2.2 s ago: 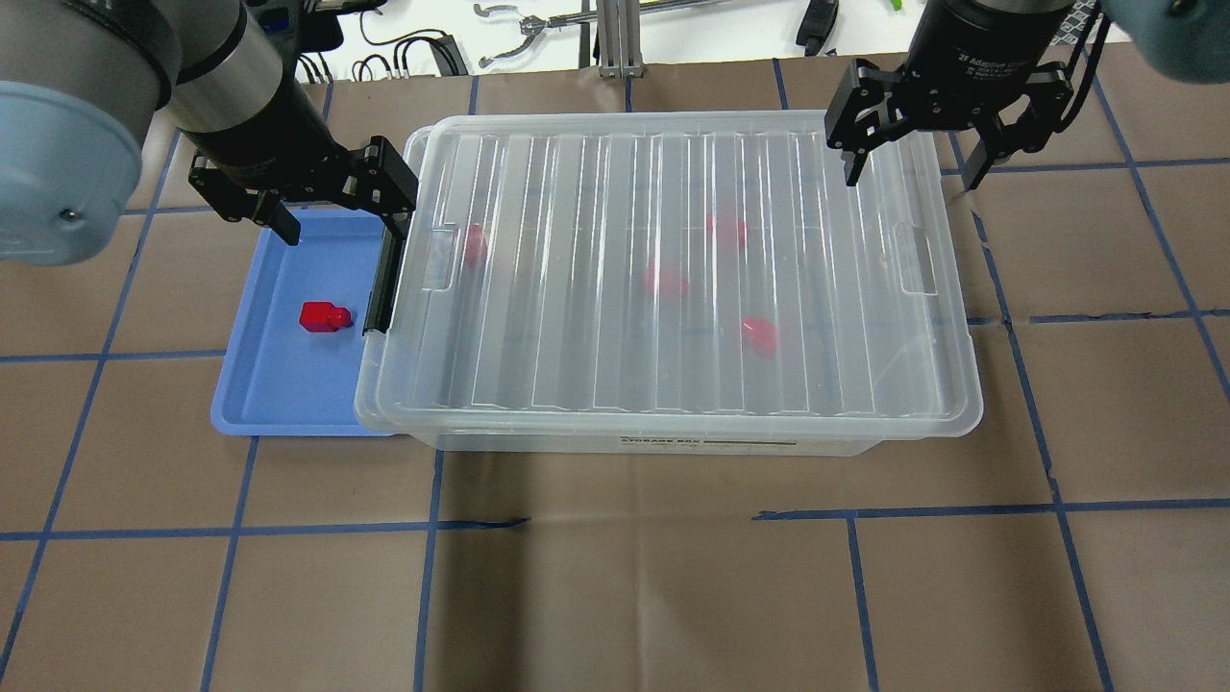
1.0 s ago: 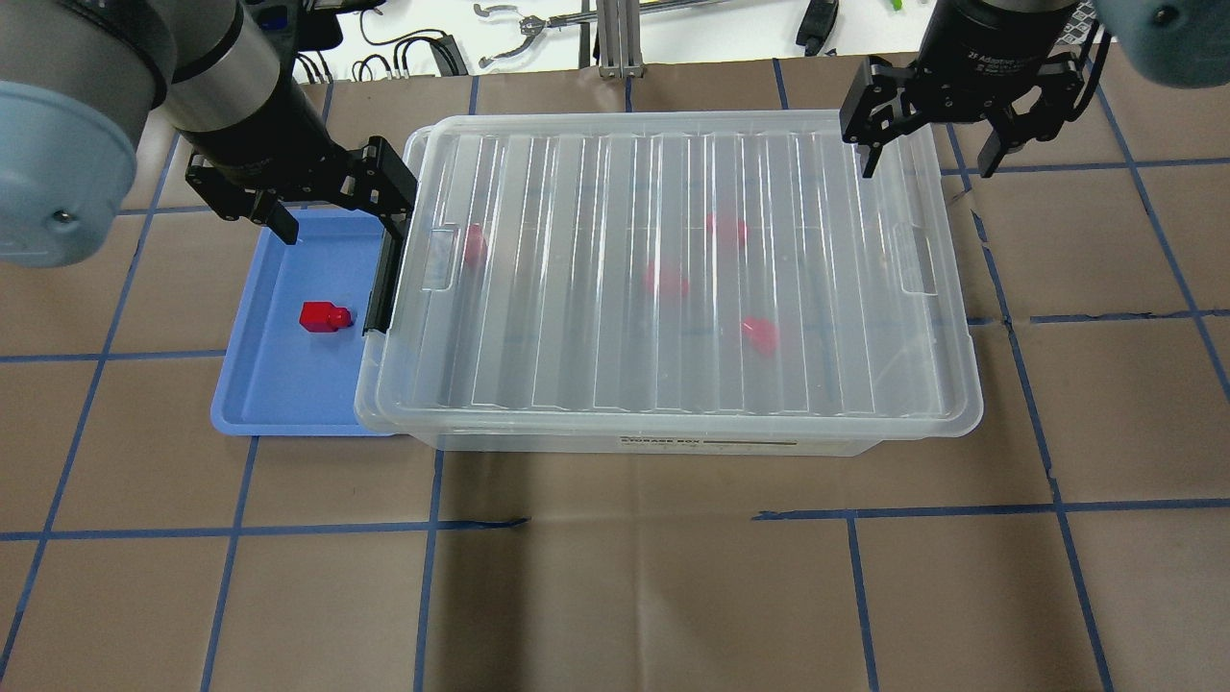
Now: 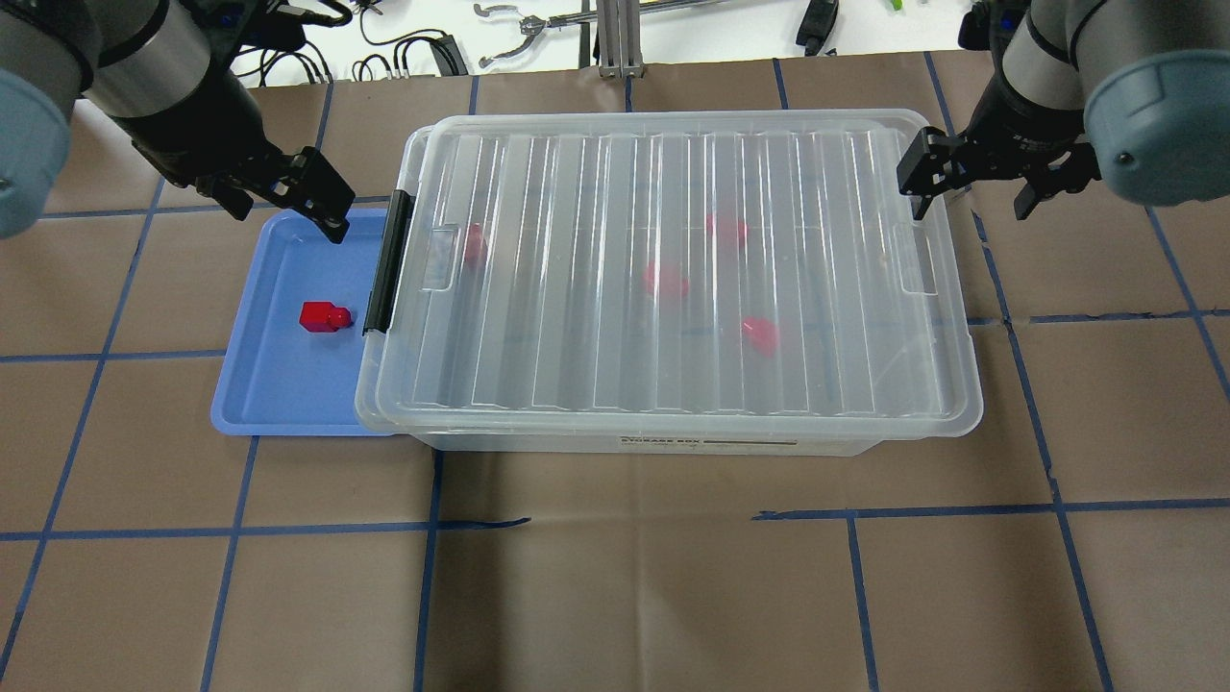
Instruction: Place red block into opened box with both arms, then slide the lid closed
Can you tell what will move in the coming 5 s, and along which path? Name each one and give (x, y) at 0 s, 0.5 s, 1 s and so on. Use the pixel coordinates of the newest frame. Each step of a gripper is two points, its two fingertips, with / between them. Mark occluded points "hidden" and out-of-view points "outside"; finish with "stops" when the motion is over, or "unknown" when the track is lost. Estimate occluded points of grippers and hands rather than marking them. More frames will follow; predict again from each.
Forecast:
red block: (325, 317) (325, 317) (325, 317) (325, 317) (325, 317) (325, 317) (324, 316) (322, 311) (320, 307) (325, 292) (350, 248)
clear ribbed plastic lid: (678, 275) (678, 275) (678, 275) (691, 275) (714, 275) (739, 274) (756, 273) (773, 272) (789, 272) (808, 271) (836, 271)
robot's left gripper: (250, 213)/(338, 234) (211, 217)/(280, 260) (229, 249)/(275, 304) (261, 280)/(284, 344) (272, 288)/(278, 352) (293, 276)/(288, 336) (316, 276)/(306, 331) (328, 297)/(316, 344) (324, 304)/(318, 326) (317, 273)/(312, 296) (338, 236)/(334, 260)
robot's right gripper: (921, 212)/(1015, 213) (939, 261)/(1028, 258) (934, 286)/(1020, 282) (949, 289)/(1036, 283) (974, 289)/(1061, 281) (1002, 290)/(1089, 281) (1016, 289)/(1103, 277) (1029, 287)/(1116, 272) (1049, 287)/(1137, 272) (1069, 287)/(1157, 272) (1093, 284)/(1182, 267)

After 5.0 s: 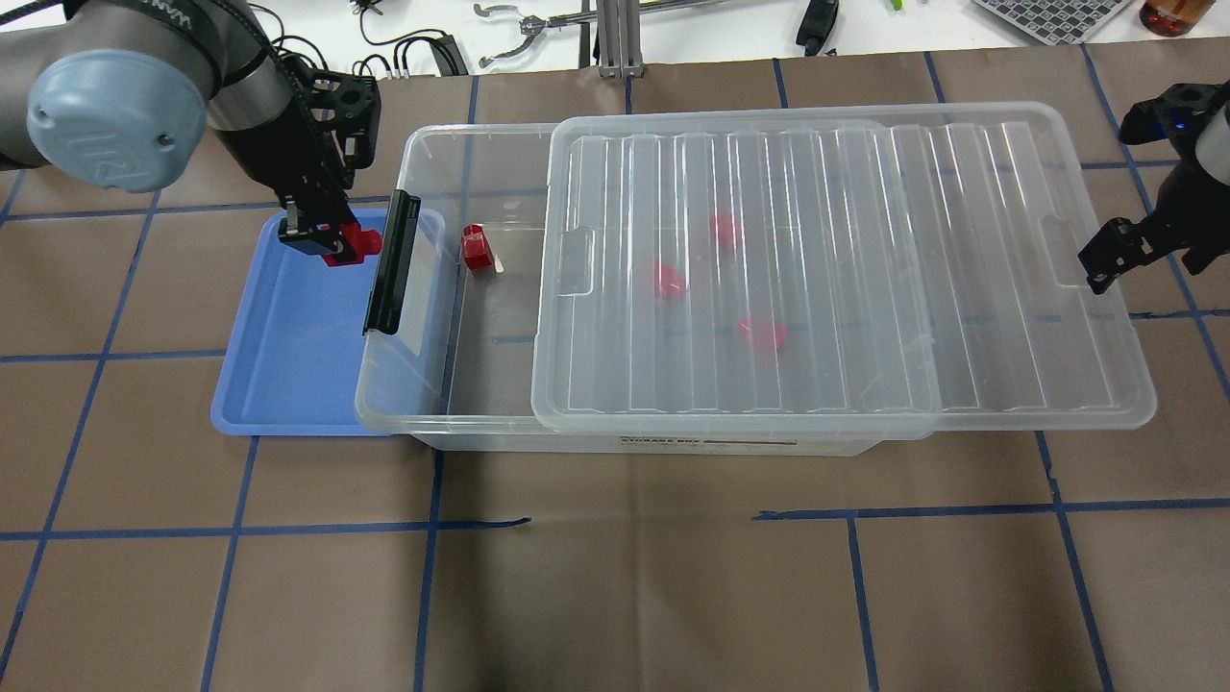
red block: (352, 244) (451, 275) (477, 292) (507, 313) stops
robot's left gripper: (345, 235)/(341, 260) (444, 261)/(443, 285) (495, 286)/(495, 309) (507, 300)/(506, 321) (499, 282)/(497, 319) (475, 233)/(472, 288) (414, 208)/(423, 272) (350, 198)/(409, 248) (330, 182)/(421, 197) (326, 183)/(423, 178) (327, 186)/(423, 181)
robot's right gripper: (1096, 284)/(1185, 267) (1119, 284)/(1209, 267) (1151, 233)/outside (1115, 162)/(1223, 146) (965, 139)/(1075, 134) (859, 167)/(967, 170) (860, 178)/(969, 183) (887, 171)/(994, 173) (1009, 153)/(1113, 149) (1130, 185)/(1228, 183) (1168, 244)/outside

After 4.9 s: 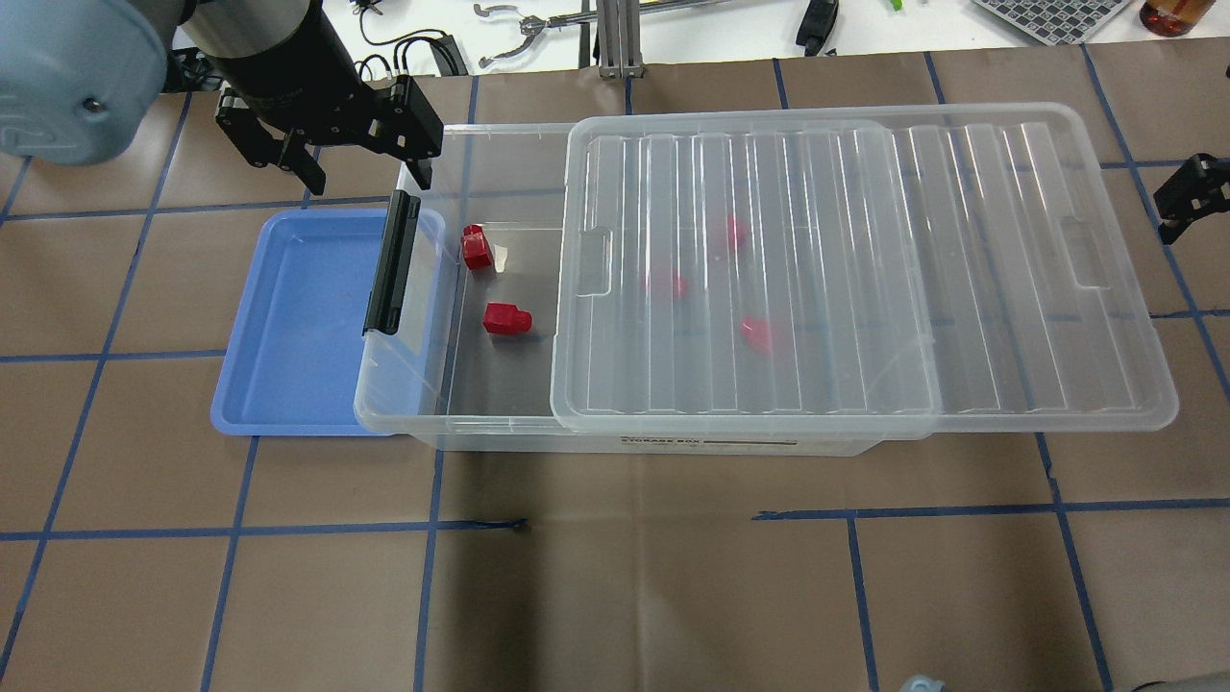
clear ribbed plastic lid: (859, 271) (859, 271) (854, 270) (835, 269) (803, 267) (769, 268) (735, 271) (710, 274) (691, 275) stops
robot's right gripper: (1170, 232)/outside (1153, 271)/outside (1139, 277)/outside (1116, 272)/(1204, 276) (1081, 265)/(1165, 269) (1040, 260)/(1121, 261) (1008, 265)/(1086, 266) (984, 272)/(1059, 275) (970, 273)/(1045, 274) (959, 269)/(1033, 269) (987, 213)/(1072, 207)

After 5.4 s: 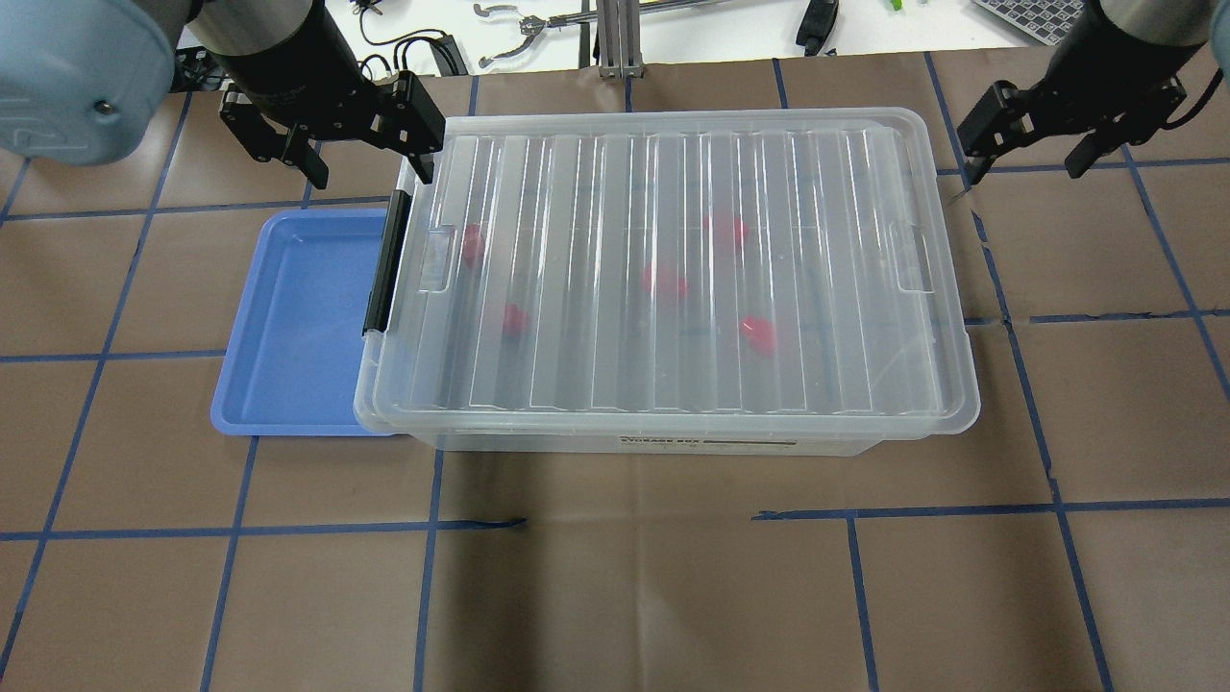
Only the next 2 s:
robot's right gripper: (950, 158)/(1049, 157) (877, 145)/(986, 153) (872, 164)/(985, 170) stops

